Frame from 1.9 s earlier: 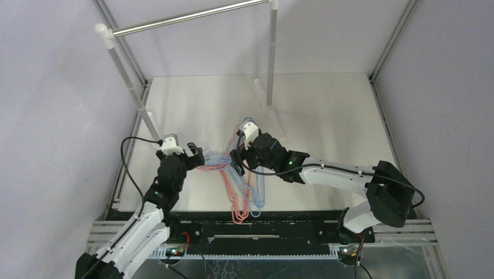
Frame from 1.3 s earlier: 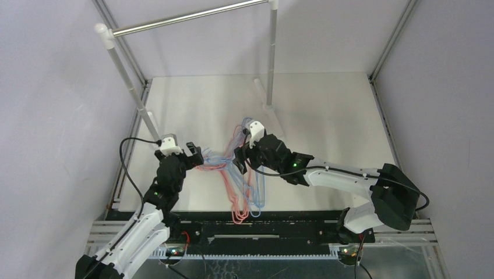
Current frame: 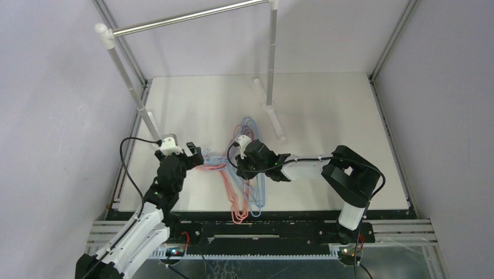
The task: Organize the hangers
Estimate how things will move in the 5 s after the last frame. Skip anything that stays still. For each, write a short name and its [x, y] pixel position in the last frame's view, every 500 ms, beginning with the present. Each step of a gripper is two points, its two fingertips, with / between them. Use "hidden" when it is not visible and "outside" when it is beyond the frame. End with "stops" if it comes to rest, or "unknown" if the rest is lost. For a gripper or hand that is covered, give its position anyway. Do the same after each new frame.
blue wire hanger: [246, 163] [247, 163] [247, 162] [248, 148] [239, 116] [220, 75] [217, 61] [225, 80] [221, 68] [211, 50] [205, 56]
robot's right gripper: [237, 173]/[239, 172] [234, 180]/[241, 174] [239, 177]/[239, 177] [240, 162]/[240, 162] [242, 132]/[242, 132] [220, 71]/[220, 71] [220, 65]/[220, 65] [227, 80]/[227, 80] [228, 75]/[228, 75] [217, 54]/[217, 54] [212, 67]/[218, 65]

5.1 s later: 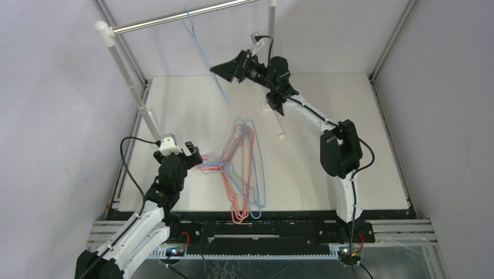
blue wire hanger: [204, 58] [190, 55] [208, 55] [206, 65] [207, 64] [208, 63] [197, 60] [202, 61] [190, 59] [194, 61] [199, 62]
blue wire hanger: [245, 166] [245, 166] [245, 166] [245, 166] [245, 165] [247, 162] [248, 163] [253, 158] [255, 155] [262, 134] [267, 116]
pink wire hanger: [234, 173] [234, 173] [234, 173] [234, 173] [234, 173] [234, 173] [234, 173] [224, 176] stops
robot's right gripper: [212, 68]/[219, 66] [237, 98]/[249, 95] [230, 174]/[239, 167] [237, 184]/[244, 178] [239, 180]/[239, 180] [241, 179]/[244, 177] [241, 188]/[245, 184] [242, 186]/[243, 185] [241, 180]/[241, 180] [248, 161]/[248, 161] [267, 134]/[267, 134]

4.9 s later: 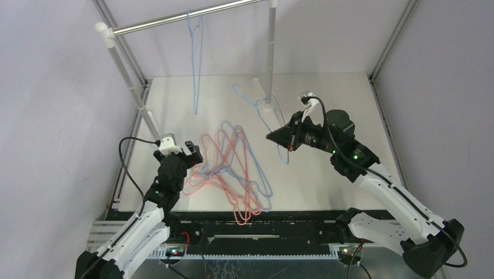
blue wire hanger: [197, 62] [205, 65] [208, 60] [200, 56] [198, 59] [188, 56] [190, 59] [191, 57] [198, 57] stops
blue wire hanger: [269, 119] [257, 103] [240, 51] [229, 51] [213, 59] [204, 56] [202, 57] [202, 57] [210, 56] [217, 57] [211, 57]
robot's right gripper: [267, 135]/[267, 135] [259, 111]/[259, 111] [242, 68]/[242, 68] [231, 65]/[231, 65] [215, 76]/[215, 76] [208, 92]/[209, 90] [221, 104]/[230, 98] [229, 152]/[243, 141] [238, 182]/[248, 173] [241, 187]/[247, 181] [244, 184]/[244, 184]

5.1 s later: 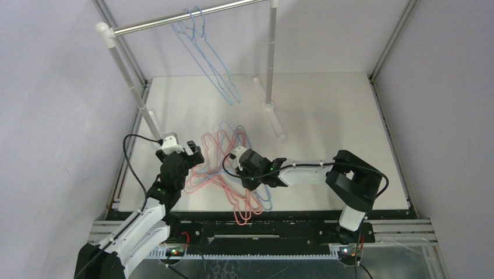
blue wire hanger: [243, 168] [249, 166] [254, 163] [254, 163] [254, 162] [251, 157] [253, 166] [255, 167] [256, 162] [250, 152] [244, 140]
blue wire hanger: [240, 164] [244, 161] [247, 160] [247, 160] [253, 161] [253, 158] [248, 168] [248, 169] [250, 166] [251, 160] [251, 160]
robot's right gripper: [244, 184]/[244, 184] [249, 171]/[249, 171] [252, 175]/[254, 173] [246, 175]/[249, 172] [247, 173]/[247, 173] [243, 164]/[243, 164] [238, 180]/[241, 177] [244, 175]/[250, 171] [249, 173]/[249, 173] [245, 159]/[245, 159] [245, 146]/[245, 146]

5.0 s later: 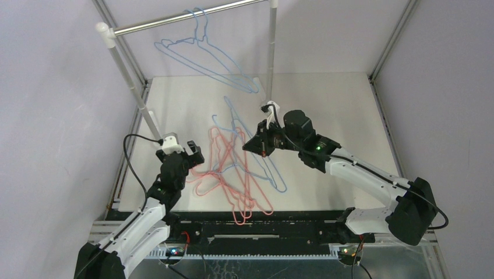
blue wire hanger: [244, 140] [218, 129] [198, 119] [192, 90] [191, 66] [189, 53] [191, 60] [191, 65] [193, 62] [190, 59] [190, 65]
robot's right gripper: [243, 147]/[243, 147] [217, 134]/[217, 134] [195, 118]/[195, 118] [185, 75]/[185, 75] [187, 64]/[187, 64] [186, 52]/[186, 51] [189, 59]/[190, 58] [192, 73]/[203, 71] [217, 91]/[233, 85] [240, 120]/[258, 113] [257, 169]/[269, 162]

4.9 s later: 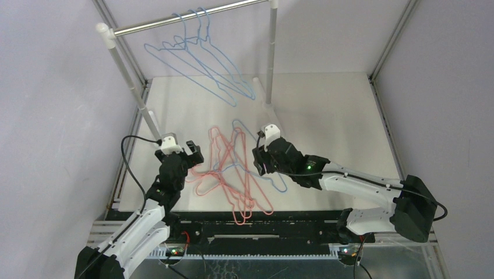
blue wire hanger: [207, 60] [206, 59] [211, 63] [207, 62] [204, 62] [202, 60] [199, 62] [196, 60] [197, 62] [186, 67] [178, 70]
blue wire hanger: [215, 59] [215, 57] [219, 59] [214, 59] [212, 60] [210, 59] [211, 60] [209, 59] [206, 61] [189, 65] [180, 68]
blue wire hanger: [189, 66] [195, 61] [194, 66] [188, 66] [190, 66] [187, 66] [187, 66] [186, 66] [183, 66] [180, 70] [176, 73]
blue wire hanger: [251, 160] [252, 160] [260, 158] [260, 151] [263, 142] [262, 114] [252, 61] [234, 49] [210, 55] [191, 63] [181, 67]
robot's right gripper: [255, 162]/[268, 155] [258, 179]/[267, 173] [260, 179]/[262, 178] [261, 180]/[261, 180] [269, 156]/[269, 156] [270, 140]/[270, 140] [258, 81]/[258, 81] [238, 66]/[238, 66] [214, 71]/[214, 71] [194, 78]/[194, 78] [181, 85]/[181, 85]

